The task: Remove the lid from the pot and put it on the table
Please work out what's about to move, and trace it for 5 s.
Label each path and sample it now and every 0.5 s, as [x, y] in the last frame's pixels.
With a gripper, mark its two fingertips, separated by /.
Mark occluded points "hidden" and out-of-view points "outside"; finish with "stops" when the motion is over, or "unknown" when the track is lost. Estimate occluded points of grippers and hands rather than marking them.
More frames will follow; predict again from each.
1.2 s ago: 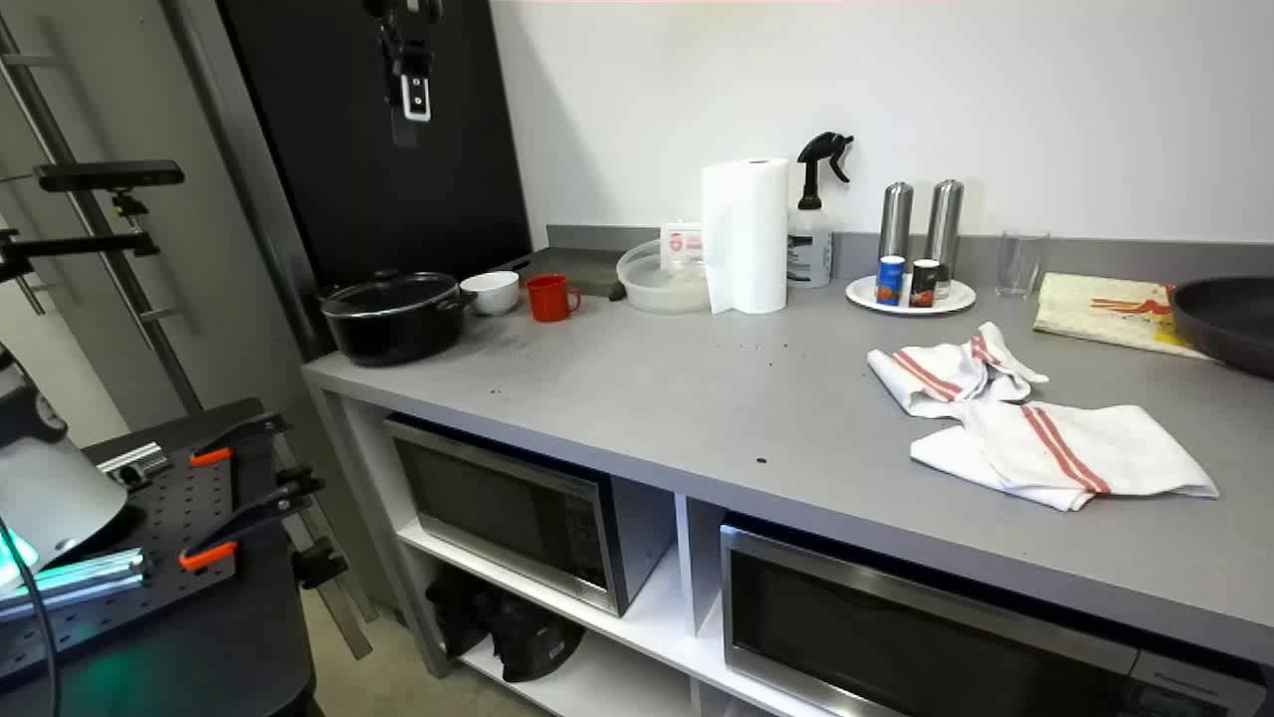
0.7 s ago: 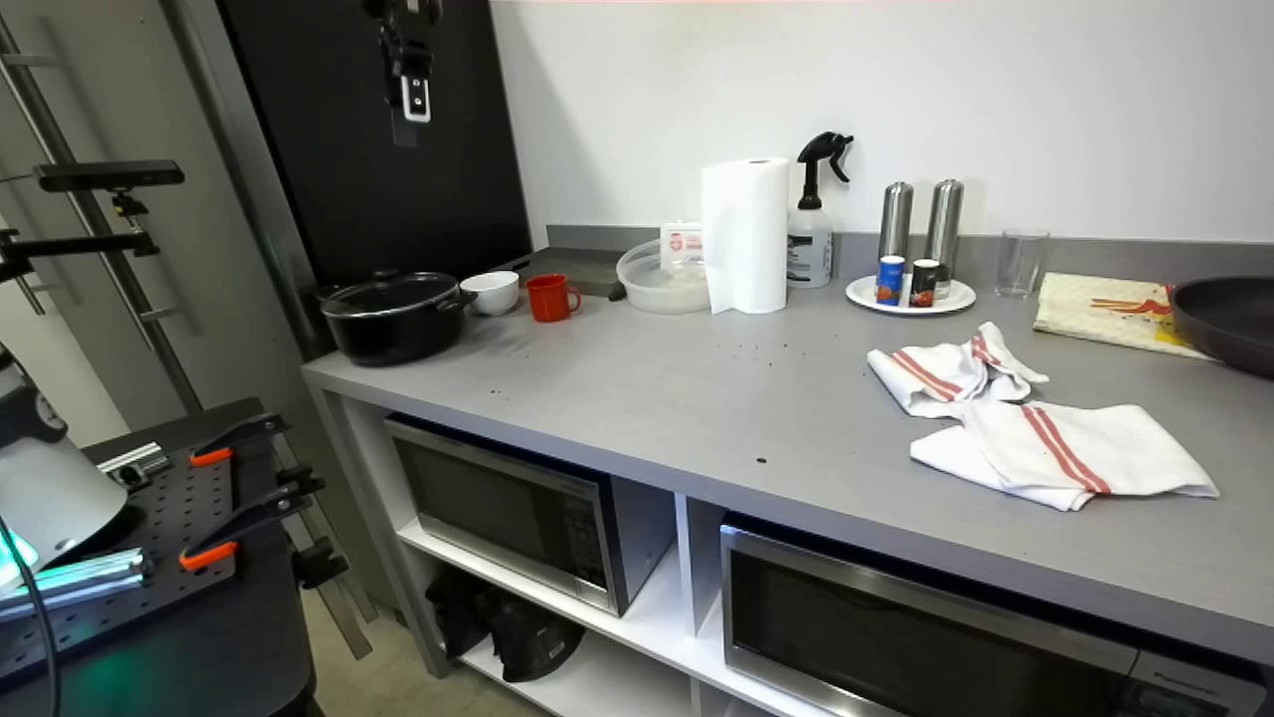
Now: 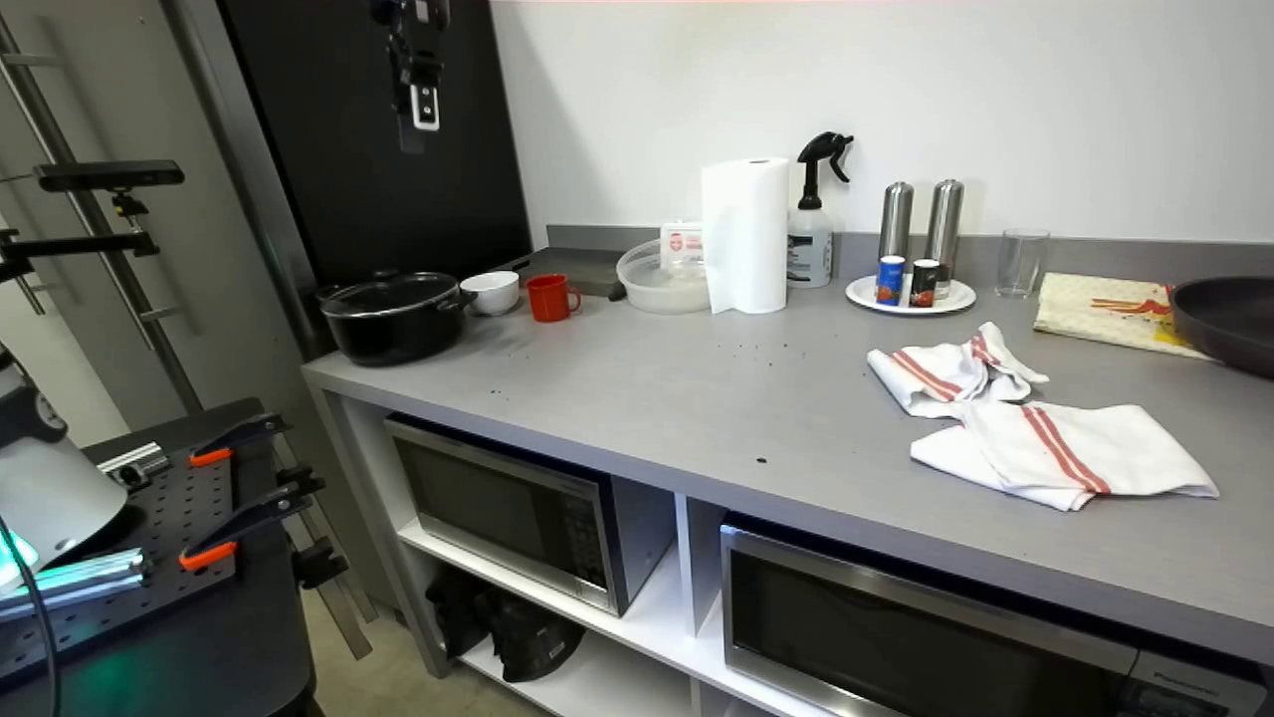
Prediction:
gripper: [432, 133]/[419, 154] [524, 216]/[486, 223] [515, 244]/[468, 250] [494, 248]/[444, 254] [478, 263]/[429, 267] [445, 275]/[397, 281] [422, 272]/[375, 279] [416, 269]/[369, 277] [411, 263]/[366, 272] [404, 268]/[381, 272] [404, 267]/[381, 272]

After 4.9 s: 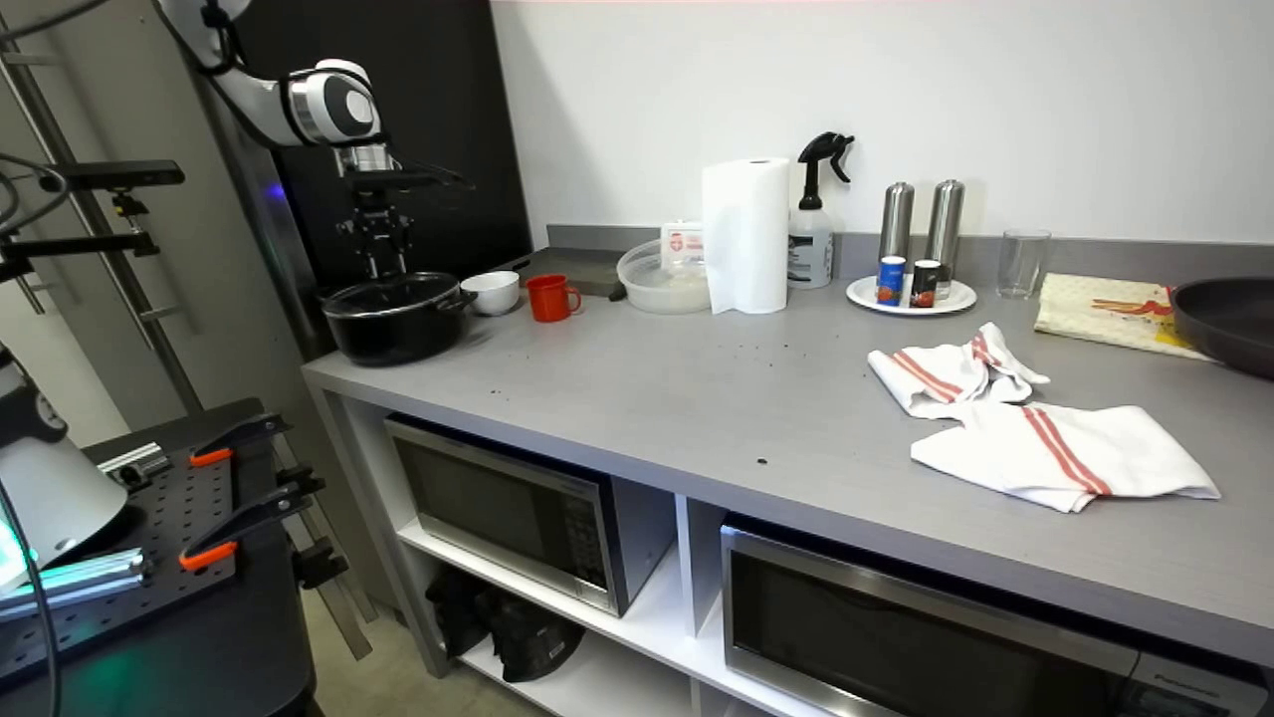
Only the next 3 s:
glass pot lid with black knob: [390, 293] [398, 272] [461, 237] [524, 242] [585, 274] [606, 324] [610, 348]
gripper: [404, 268]/[381, 272] [408, 248]/[385, 253] [457, 207]/[433, 212] [550, 195]/[525, 198] [604, 240]/[578, 241] [617, 306]/[592, 304] [618, 336]/[594, 332]

